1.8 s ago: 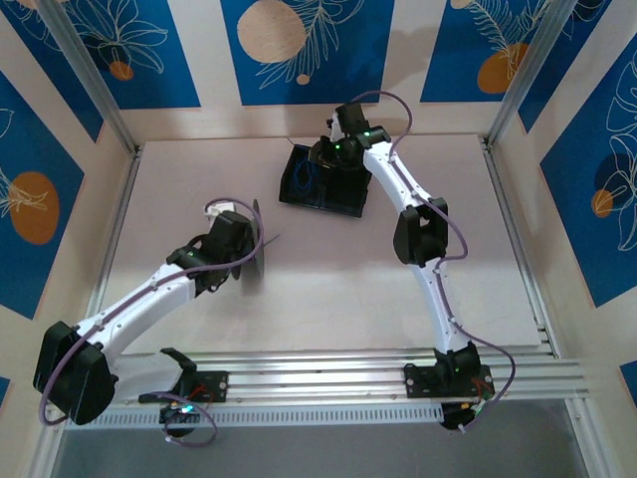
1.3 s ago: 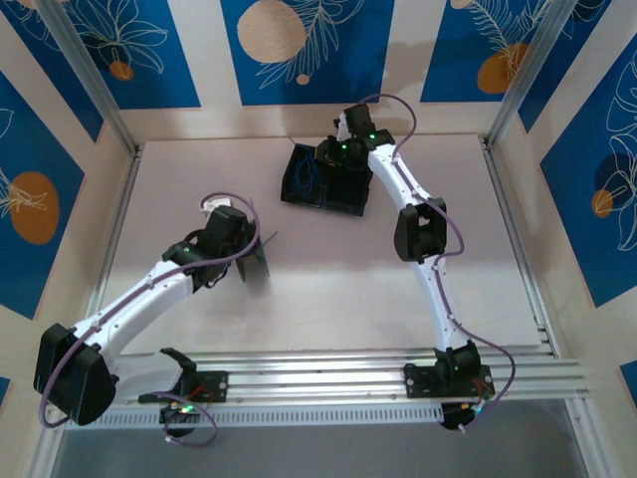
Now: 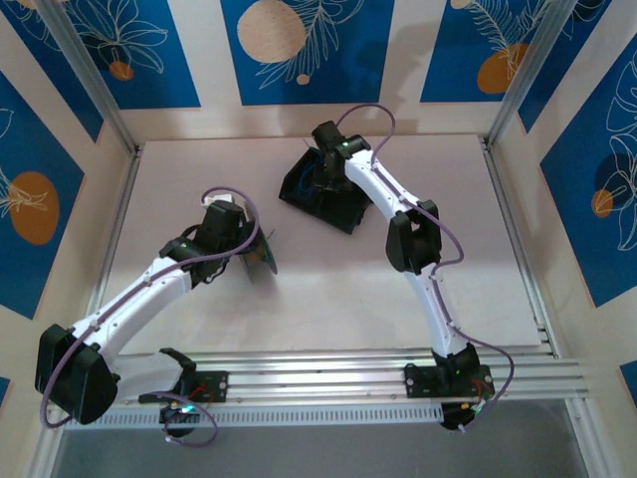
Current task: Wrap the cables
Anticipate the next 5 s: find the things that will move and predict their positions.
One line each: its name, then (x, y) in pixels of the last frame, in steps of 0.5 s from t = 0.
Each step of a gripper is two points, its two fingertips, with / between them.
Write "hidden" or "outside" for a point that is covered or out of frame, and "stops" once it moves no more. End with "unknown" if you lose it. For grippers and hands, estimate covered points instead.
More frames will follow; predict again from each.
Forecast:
black two-compartment bin: (326, 190) (349, 199) (365, 205) stops
grey spool with brown core: (255, 246) (256, 245) (258, 245) (261, 245) (264, 246) (253, 247) (249, 250) (247, 256) stops
blue cable: (310, 178) (327, 191) (338, 198) (337, 198) (337, 197) (334, 194) (336, 181) (334, 178) (327, 206) (317, 220) (315, 227)
robot's left gripper: (219, 234)/(249, 230) (219, 233)/(249, 230) (221, 231)/(252, 227) (220, 227)/(257, 224) (226, 225)/(262, 222) (234, 212)/(268, 211) (230, 215)/(265, 213) (225, 189)/(260, 189) (266, 169)/(290, 172) (296, 186)/(312, 187) (306, 185)/(306, 185)
robot's right gripper: (320, 188)/(335, 189) (337, 195)/(344, 195) (356, 199)/(370, 199) (337, 173)/(345, 174) (331, 182)/(337, 182) (333, 183)/(333, 183) (342, 153)/(342, 153) (343, 150)/(343, 150) (322, 184)/(322, 184) (316, 192)/(316, 192) (308, 199)/(309, 198)

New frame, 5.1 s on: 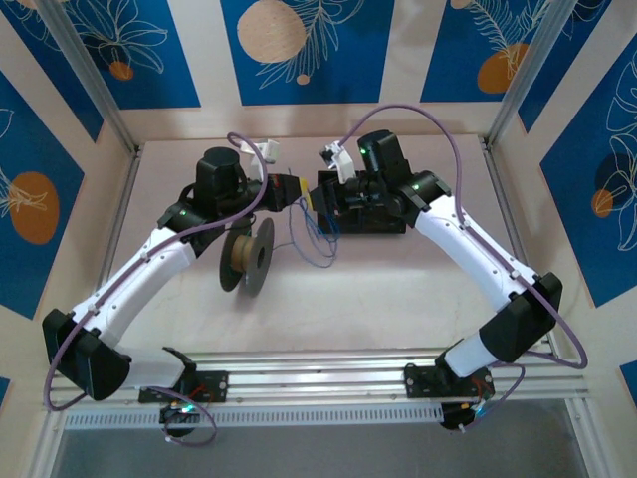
grey spool with brown core: (247, 254) (248, 251) (249, 250) (249, 249) (249, 249) (249, 248) stops
blue cable: (315, 228) (325, 212) (334, 203) (339, 200) (320, 204) (287, 208) (255, 212) (278, 220) (294, 244) (290, 259) (293, 261)
robot's left gripper: (306, 184)/(306, 184) (307, 168)/(307, 168) (314, 155)/(314, 155) (315, 158)/(315, 158) (315, 162)/(315, 162) (313, 157)/(313, 156) (233, 127)/(233, 127) (187, 113)/(187, 113) (245, 144)/(245, 144) (265, 152)/(265, 152) (269, 153)/(269, 153)
robot's right gripper: (307, 201)/(311, 199) (377, 200)/(386, 203) (371, 210)/(372, 221) (365, 210)/(365, 223) (355, 224)/(356, 236) (336, 258)/(346, 265) (405, 262)/(416, 272) (411, 248)/(419, 259) (340, 179)/(346, 174) (299, 185)/(300, 181) (296, 198)/(296, 198)

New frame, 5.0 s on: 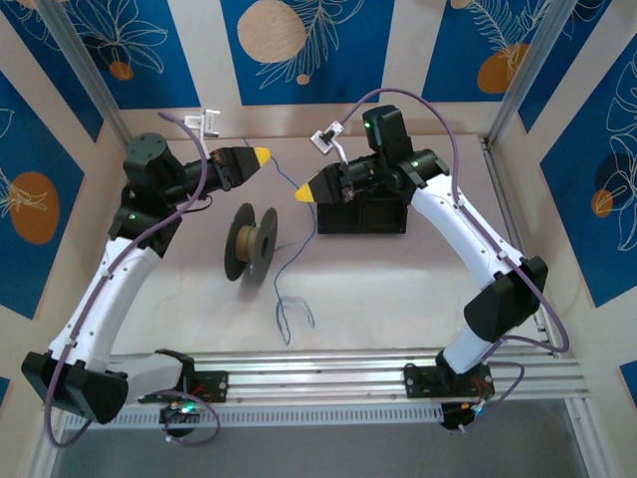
grey spool with brown core: (251, 244) (249, 248) (248, 252) (247, 254) (248, 250) (251, 244) (257, 245) (257, 247) (256, 245) (250, 234) (245, 223)
blue cable: (293, 261) (315, 245) (334, 235) (339, 249) (340, 254) (340, 271) (338, 280) (334, 301) (330, 325) (316, 325) (303, 325)
robot's left gripper: (268, 153)/(269, 153) (220, 182)/(251, 176) (200, 238)/(238, 235) (217, 247)/(242, 246) (227, 244)/(242, 241) (231, 244)/(241, 237) (231, 246)/(247, 234) (215, 236)/(239, 214) (229, 242)/(254, 223) (230, 243)/(255, 227) (217, 222)/(240, 210)
robot's right gripper: (296, 198)/(296, 197) (315, 190)/(315, 190) (334, 192)/(334, 192) (342, 216)/(343, 216) (334, 223)/(334, 222) (313, 246)/(313, 246) (308, 250)/(308, 250) (296, 273)/(296, 273) (281, 278)/(281, 278) (268, 273)/(268, 273) (251, 261)/(252, 261)

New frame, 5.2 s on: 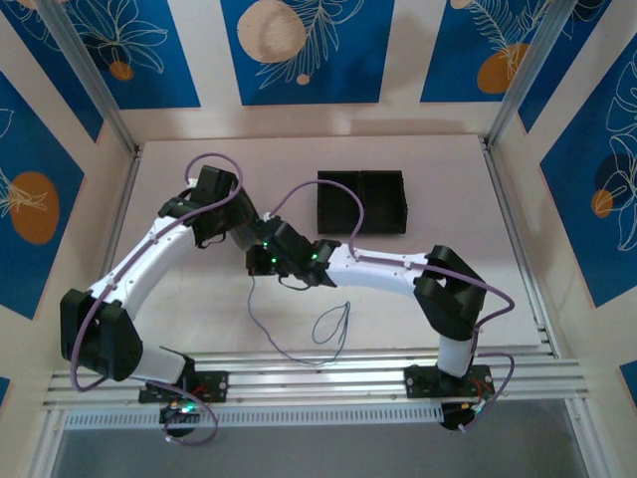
grey spool with brown core: (243, 219) (243, 212) (242, 187) (240, 136) (239, 95) (242, 90) (239, 95) (236, 100) (233, 106) (241, 136) (256, 169)
blue cable: (298, 325) (294, 324) (287, 308) (272, 270) (262, 239) (271, 239) (274, 240) (277, 241) (280, 242) (306, 237) (332, 201)
robot's left gripper: (218, 223)/(241, 211) (223, 224)/(235, 218) (231, 220)/(232, 220) (229, 181)/(231, 180) (225, 115)/(226, 114) (231, 118)/(232, 117) (222, 123)/(223, 122) (224, 134)/(225, 133) (222, 140)/(223, 139) (226, 165)/(227, 164) (232, 191)/(234, 191)
robot's right gripper: (249, 260)/(249, 260) (244, 261)/(244, 261) (243, 262)/(243, 262) (258, 253)/(278, 252) (279, 236)/(289, 236) (244, 226)/(250, 250) (243, 207)/(241, 230) (248, 203)/(245, 225) (249, 208)/(248, 211) (284, 201)/(284, 201) (325, 165)/(325, 166)

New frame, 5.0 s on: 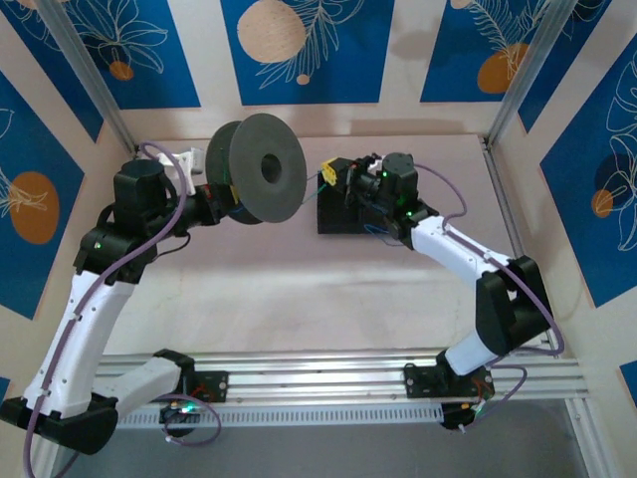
grey spool with brown core: (256, 169) (270, 177) (274, 204) (279, 222) (279, 224) (265, 208) (253, 190) (250, 180) (242, 162) (243, 156) (253, 163)
blue cable: (332, 201) (323, 164) (316, 161) (316, 156) (302, 154) (291, 168) (294, 174) (297, 167) (287, 154) (286, 162) (295, 183)
robot's left gripper: (233, 191)/(234, 191) (246, 196)/(247, 196) (245, 214)/(247, 215) (250, 230)/(251, 230) (255, 231)/(256, 232) (250, 213)/(252, 213) (234, 204)/(236, 203) (238, 200)/(239, 199) (224, 182)/(225, 181) (221, 174)/(222, 174) (224, 180)/(226, 180)
robot's right gripper: (325, 165)/(325, 165) (312, 125)/(312, 125) (299, 135)/(303, 138) (313, 118)/(317, 122) (309, 118)/(309, 118) (252, 186)/(252, 186) (269, 213)/(269, 213) (289, 209)/(289, 209) (293, 214)/(306, 218) (330, 188)/(338, 192) (344, 164)/(349, 167)

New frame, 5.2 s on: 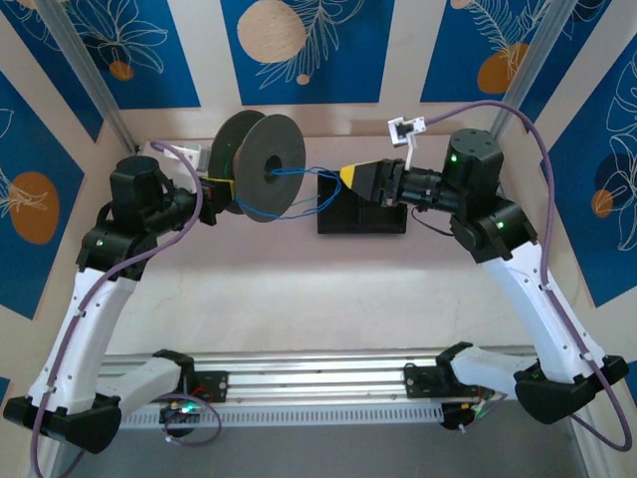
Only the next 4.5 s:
grey spool with brown core: (257, 165) (262, 169) (265, 174) (260, 170) (235, 145) (220, 124) (226, 122) (253, 153) (287, 198) (321, 244)
blue cable: (299, 192) (302, 198) (301, 206) (303, 206) (313, 212) (334, 209) (354, 188) (367, 179) (377, 185) (388, 190)
robot's left gripper: (230, 182)/(232, 182) (234, 184)/(235, 185) (236, 187)/(237, 188) (236, 189)/(237, 189) (223, 177)/(224, 177) (196, 146)/(197, 145) (199, 137)/(199, 136) (222, 177)/(222, 176) (275, 229)/(276, 229) (295, 246)/(296, 247)
robot's right gripper: (341, 173)/(346, 171) (320, 209)/(332, 189) (310, 206)/(322, 178) (304, 186)/(309, 173) (314, 183)/(315, 182) (372, 215)/(372, 215) (396, 196)/(397, 197) (412, 175)/(412, 176) (424, 183)/(424, 183) (422, 162)/(423, 163)

